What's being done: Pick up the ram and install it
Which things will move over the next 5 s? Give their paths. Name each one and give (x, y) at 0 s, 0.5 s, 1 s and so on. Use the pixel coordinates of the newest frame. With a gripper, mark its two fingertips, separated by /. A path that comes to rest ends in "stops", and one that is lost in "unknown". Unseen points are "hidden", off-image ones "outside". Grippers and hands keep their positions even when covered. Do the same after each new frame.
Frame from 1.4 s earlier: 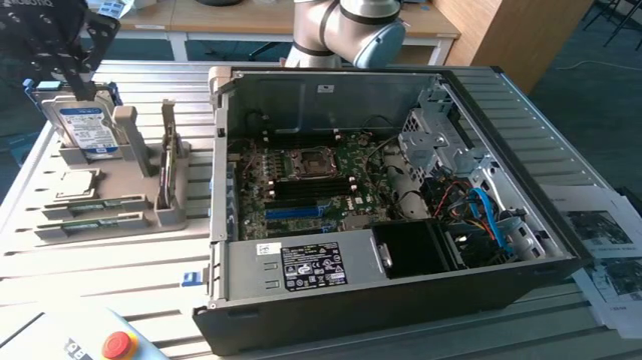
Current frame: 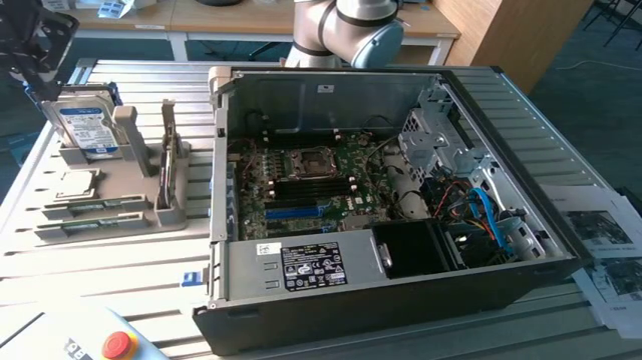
gripper: (53, 97)/(53, 97) (44, 97)/(44, 97) (44, 97)/(44, 97) (46, 94)/(46, 94) (49, 89)/(49, 89) (52, 84)/(52, 84) (55, 79)/(55, 79) stops

